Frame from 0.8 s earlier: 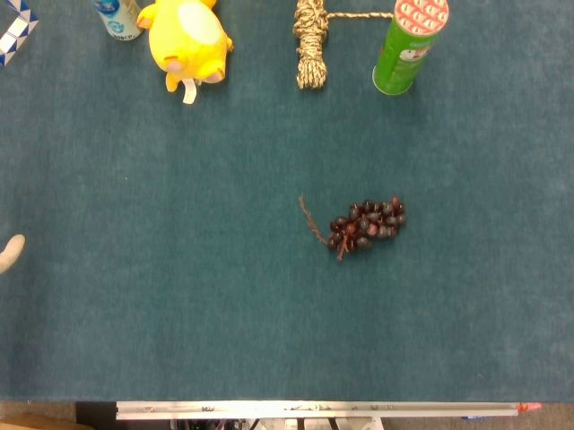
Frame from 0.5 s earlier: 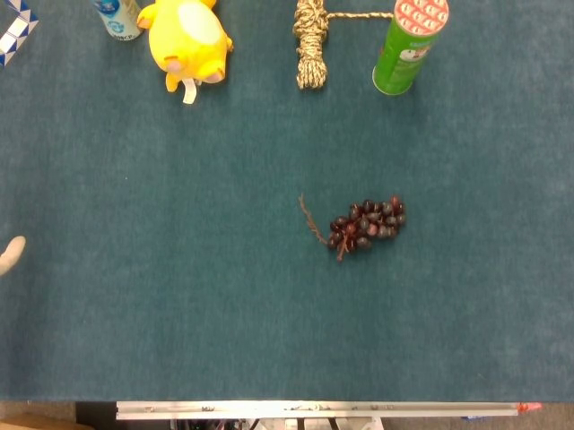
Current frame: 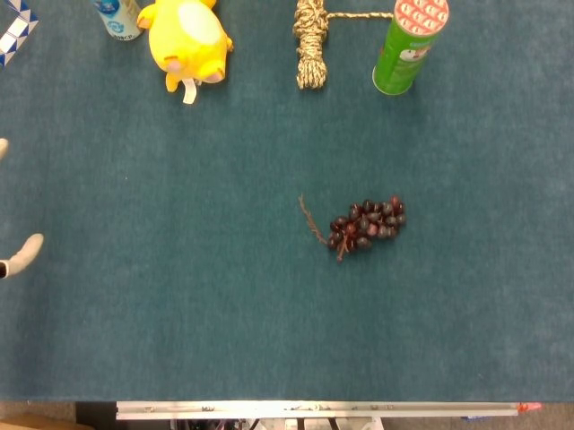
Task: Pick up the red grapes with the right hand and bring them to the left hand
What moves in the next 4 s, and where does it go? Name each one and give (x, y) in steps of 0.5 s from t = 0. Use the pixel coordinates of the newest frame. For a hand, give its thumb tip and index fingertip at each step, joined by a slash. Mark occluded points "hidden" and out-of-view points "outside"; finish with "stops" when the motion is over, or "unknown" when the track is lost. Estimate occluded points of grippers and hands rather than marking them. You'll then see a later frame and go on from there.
left robot hand: (39, 237)/(4, 142) (51, 237)/(19, 142) (67, 237)/(38, 140) (106, 236)/(81, 136) (175, 255)/(161, 150) (229, 287)/(228, 173) (269, 310)/(279, 189) (303, 314)/(318, 195) (318, 314)/(336, 199)
right robot hand: outside outside outside (529, 214)/(546, 219) (437, 235)/(454, 239) (379, 250)/(396, 253) (349, 259)/(366, 262) (343, 261)/(359, 265) (338, 264)/(354, 267)

